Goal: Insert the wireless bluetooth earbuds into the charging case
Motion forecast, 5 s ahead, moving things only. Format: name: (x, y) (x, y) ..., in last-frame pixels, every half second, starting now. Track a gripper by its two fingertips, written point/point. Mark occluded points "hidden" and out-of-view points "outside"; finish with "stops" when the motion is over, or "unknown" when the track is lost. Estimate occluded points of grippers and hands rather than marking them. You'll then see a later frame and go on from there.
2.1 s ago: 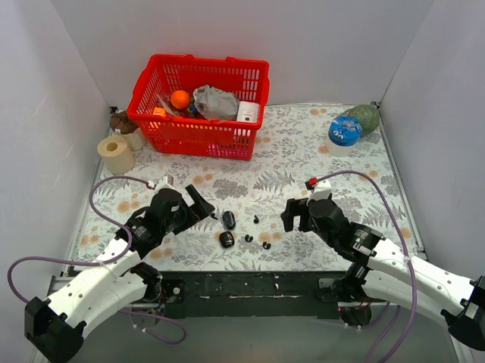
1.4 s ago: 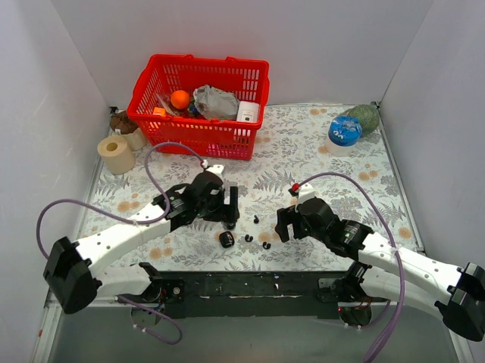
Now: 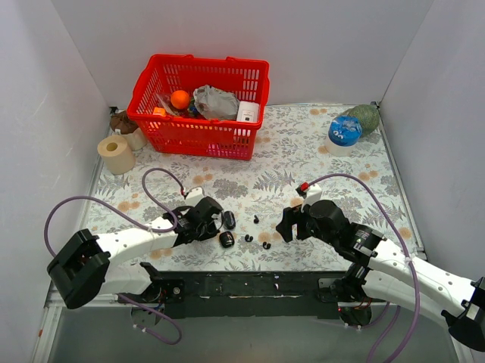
black charging case with gold trim: (227, 239) (227, 239) (231, 238) (235, 237) (236, 235) hidden hidden hidden hidden hidden hidden
robot's left gripper: (212, 231)/(214, 230) (216, 238)/(218, 237) (227, 247)/(229, 246) (231, 245)/(235, 244) (208, 244)/(231, 240) (217, 232)/(240, 233) (217, 232)/(240, 235) (220, 230)/(243, 234) (214, 237)/(238, 232) (215, 239)/(237, 231) (216, 242)/(232, 236)

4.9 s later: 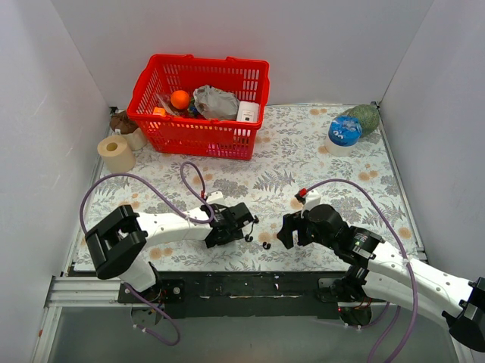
robot's left gripper: (215, 241)/(234, 235) (217, 242)/(233, 239) (216, 241)/(239, 243) (214, 242)/(235, 237) (214, 243)/(235, 238) (215, 243)/(231, 239) (233, 218)/(246, 223) (238, 211)/(248, 226) (242, 209)/(251, 226) (240, 207)/(250, 224) (238, 207)/(249, 223)
robot's right gripper: (278, 235)/(296, 227) (278, 233)/(296, 225) (279, 233)/(298, 225) (279, 234)/(298, 226) (279, 234)/(298, 226) (280, 234)/(298, 226) (265, 208)/(284, 197) (250, 203)/(269, 191) (239, 214)/(255, 201) (238, 216)/(252, 206) (242, 213)/(255, 203)

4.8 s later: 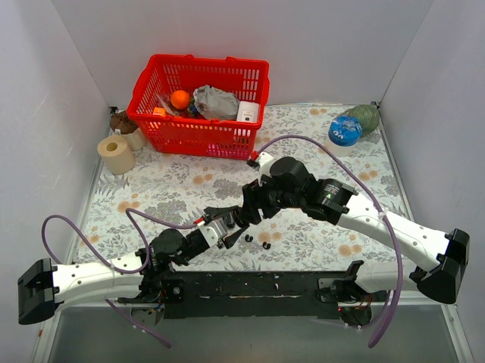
black charging case with gold trim: (239, 218) (239, 216) (239, 216) (239, 216) (238, 216) (248, 206) (254, 210) (250, 214) stops
robot's left gripper: (239, 207)/(249, 224) (238, 206)/(248, 222) (238, 206)/(249, 222) (237, 205)/(248, 221) (236, 205)/(248, 221) (220, 197)/(244, 219) (246, 205)/(254, 233) (250, 208)/(254, 234) (252, 210)/(254, 229) (254, 211)/(256, 225) (255, 214)/(256, 223)
robot's right gripper: (240, 215)/(253, 205) (245, 213)/(258, 204) (242, 210)/(251, 203) (241, 209)/(247, 204) (246, 207)/(246, 207) (254, 196)/(254, 196) (256, 198)/(256, 198) (250, 201)/(250, 201) stops

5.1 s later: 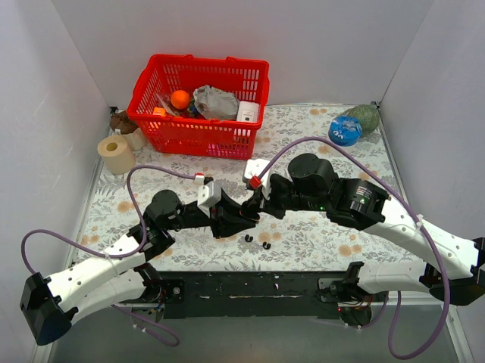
black charging case with gold trim: (249, 213) (245, 214) (233, 213) (221, 212) (213, 210) stops
black earbud: (256, 219) (256, 219) (256, 219) (256, 219) hidden hidden hidden (257, 214) (257, 214) (257, 213) (256, 209)
robot's left gripper: (254, 214)/(255, 223) (249, 218)/(250, 227) (229, 214)/(231, 223) (227, 214)/(230, 222) (220, 212)/(223, 219) stops
robot's right gripper: (248, 202)/(248, 202) (247, 197)/(256, 178) (274, 202)/(282, 197) (266, 235)/(269, 232) (255, 226)/(263, 221) (256, 226)/(266, 220) (257, 220)/(268, 215) (263, 212)/(274, 208) (265, 222)/(265, 222) (258, 215)/(258, 215) (264, 208)/(264, 208)

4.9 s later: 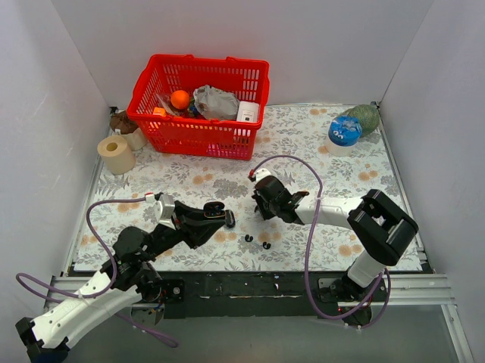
black charging case with gold trim: (214, 210) (214, 210) (214, 211) (214, 211) (214, 211) (213, 211) (213, 211) (213, 211) (220, 200) (230, 185) (251, 164)
black earbud: (256, 209) (257, 209) (256, 208) (256, 208) (255, 207) (255, 207) (255, 208) (253, 209) hidden hidden (268, 151)
robot's left gripper: (221, 213)/(225, 219) (221, 213)/(224, 219) (221, 213)/(225, 220) (221, 213)/(225, 220) (221, 214)/(225, 220) (220, 214)/(223, 221) (220, 214)/(223, 221) (220, 214)/(223, 221) (221, 213)/(225, 219) (235, 189)/(240, 195) (257, 167)/(261, 174)
robot's right gripper: (263, 209)/(263, 209) (263, 208)/(263, 208) (261, 210)/(261, 210) (262, 211)/(271, 206) (247, 201)/(259, 197) (251, 207)/(262, 205) (252, 207)/(260, 205) (252, 207)/(256, 206) (257, 197)/(260, 196) (272, 153)/(276, 151) (269, 146)/(273, 142)

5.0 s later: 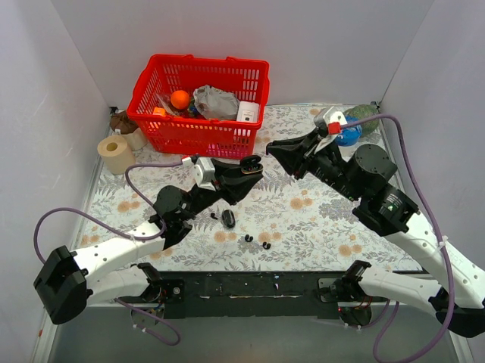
robot's right gripper: (269, 146)/(272, 143) (257, 153)/(260, 149) (252, 159)/(254, 155) (252, 157)/(255, 153) (253, 155)/(256, 152) (252, 156)/(256, 153) (249, 161)/(259, 152) (251, 157)/(262, 147) (270, 149)/(270, 149) (265, 155)/(265, 155) (263, 156)/(263, 156)

